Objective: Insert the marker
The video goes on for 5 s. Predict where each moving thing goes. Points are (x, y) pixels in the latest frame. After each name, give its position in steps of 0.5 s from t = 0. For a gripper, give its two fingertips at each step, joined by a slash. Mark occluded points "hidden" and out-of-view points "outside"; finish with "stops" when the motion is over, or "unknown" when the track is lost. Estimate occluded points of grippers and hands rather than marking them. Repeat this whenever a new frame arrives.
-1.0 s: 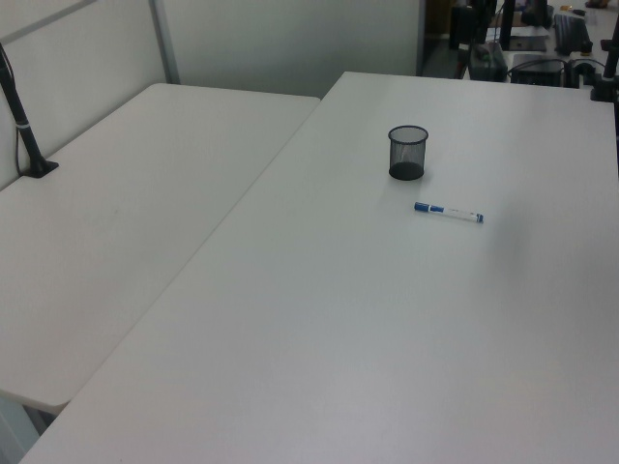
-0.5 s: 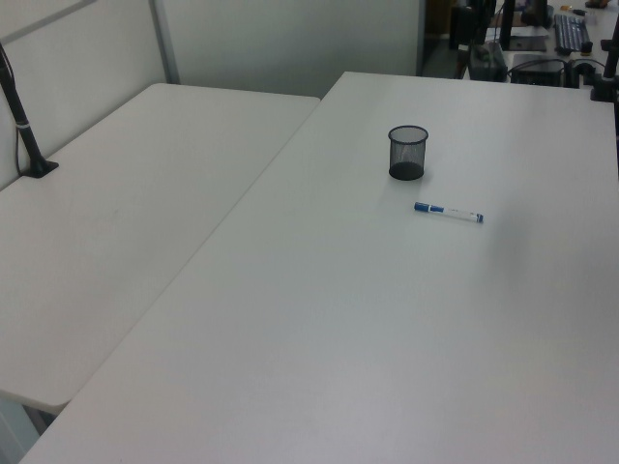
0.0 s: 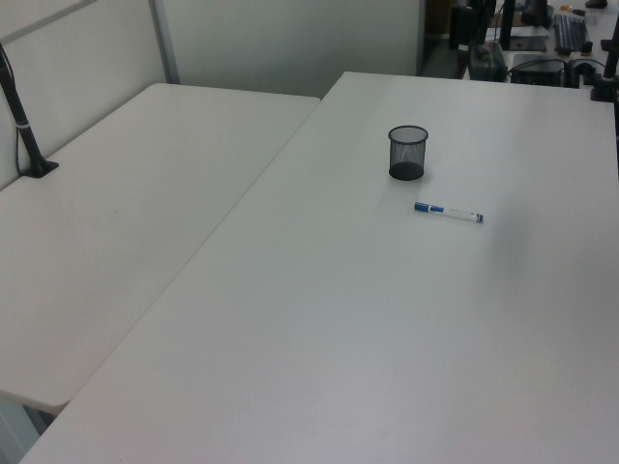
blue and white marker: (449, 213) (449, 213) (449, 213) (449, 213) (449, 211) (445, 180) (431, 125) (409, 97) (397, 104) (403, 127) (408, 140)
gripper: (478, 45)/(463, 62) (480, 52)/(478, 71) (461, 116)/(458, 138) (431, 176)/(422, 197) (425, 202)/(418, 217) (419, 191)/(417, 196) (409, 99)/(405, 102) (390, 69)/(385, 71) (381, 82)/(376, 84) (389, 104)/(384, 106) (393, 108)/(386, 112)

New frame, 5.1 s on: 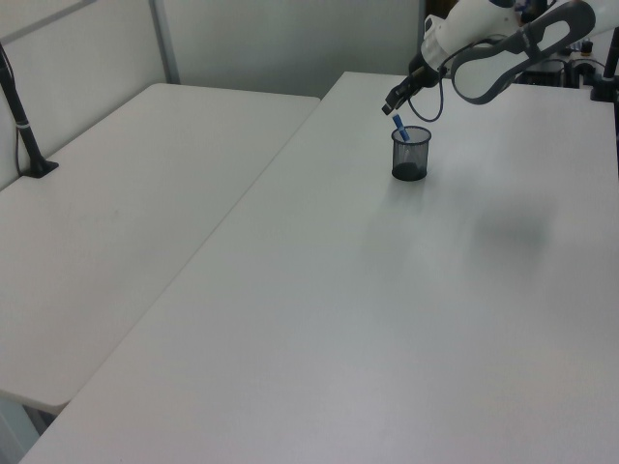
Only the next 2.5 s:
gripper: (394, 107)/(385, 112) (401, 85)/(381, 96) (416, 55)/(393, 65) (454, 46)/(431, 56) (490, 38)/(468, 48) (482, 43)/(468, 58)

